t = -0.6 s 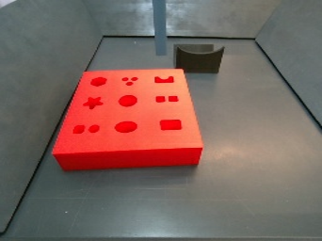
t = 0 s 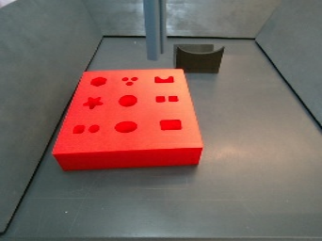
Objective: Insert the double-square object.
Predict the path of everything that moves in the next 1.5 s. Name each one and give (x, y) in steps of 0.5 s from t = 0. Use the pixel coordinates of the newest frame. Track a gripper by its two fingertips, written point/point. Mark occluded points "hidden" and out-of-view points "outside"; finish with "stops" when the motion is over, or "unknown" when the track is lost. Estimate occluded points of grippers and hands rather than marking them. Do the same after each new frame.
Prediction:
blue-gray double-square peg: (154, 3) (151, 9) (152, 24) (165, 42)
robot gripper: outside outside (158, 11)/(149, 7) (170, 27)/(164, 21)

